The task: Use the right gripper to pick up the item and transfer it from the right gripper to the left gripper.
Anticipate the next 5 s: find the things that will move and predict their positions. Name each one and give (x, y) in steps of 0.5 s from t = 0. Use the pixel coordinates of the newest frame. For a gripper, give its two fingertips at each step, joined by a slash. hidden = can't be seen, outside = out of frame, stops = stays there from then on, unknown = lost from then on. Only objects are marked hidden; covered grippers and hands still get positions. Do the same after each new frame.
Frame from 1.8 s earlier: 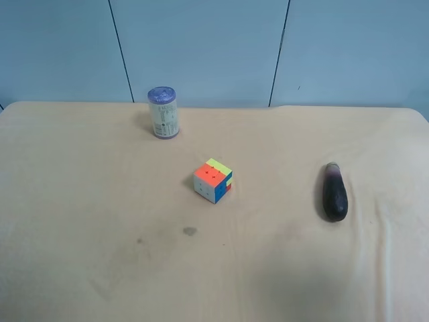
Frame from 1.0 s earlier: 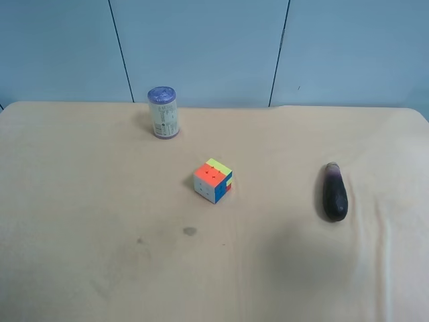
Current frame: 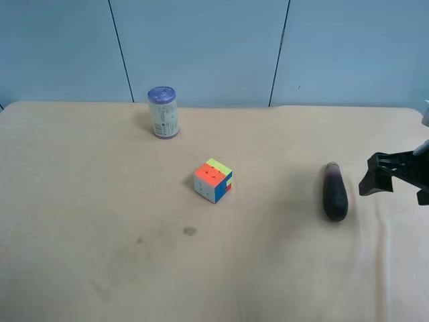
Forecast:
purple eggplant: (334, 193) (334, 193) (334, 193) (334, 193) (334, 193) (326, 182) (303, 162) (259, 126) (215, 91) (198, 86) (198, 101)
right gripper: (361, 193)/(420, 203) (336, 201)/(388, 209) (317, 207)/(363, 214) (316, 210)/(361, 216) (320, 213)/(355, 217) (317, 205)/(346, 204) (301, 187)/(324, 181) (266, 154)/(283, 143) (232, 121)/(243, 105) (218, 115)/(226, 97) (218, 127)/(226, 109)

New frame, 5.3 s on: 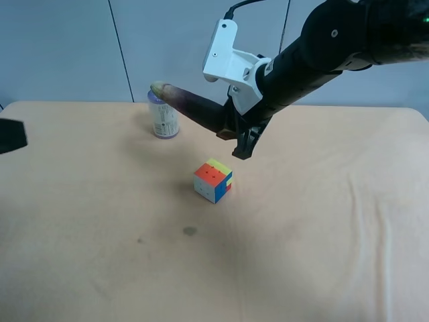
purple eggplant: (198, 111) (190, 96) (169, 89) (154, 84) (154, 83) (155, 82) (155, 82) (151, 83) (124, 87) (76, 114) (36, 155)
left gripper: (25, 134)/(0, 162) (105, 85)/(82, 111) (127, 73)/(112, 98) (147, 63)/(137, 86) (164, 61)/(151, 80) (175, 60)/(161, 74) (170, 64)/(161, 70) (166, 67)/(157, 73) (143, 78)/(134, 80) (99, 111)/(85, 108) (62, 154)/(45, 148)
right gripper: (218, 135)/(225, 117) (207, 125)/(216, 107) (183, 122)/(193, 106) (165, 120)/(176, 104) (165, 119)/(176, 103) (164, 119)/(176, 103) (163, 111)/(178, 96) (207, 98)/(233, 86) (322, 123)/(355, 111) outside outside

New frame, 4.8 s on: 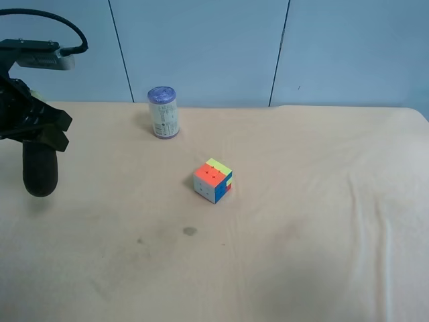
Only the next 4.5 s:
purple eggplant: (40, 147) (35, 169) (52, 177) (66, 194) stops
left gripper: (66, 146)/(48, 140) (59, 168)/(42, 161) (73, 172)/(52, 165) (84, 171)/(46, 162) (71, 167)/(27, 157) (3, 164)/(0, 154) outside outside outside outside

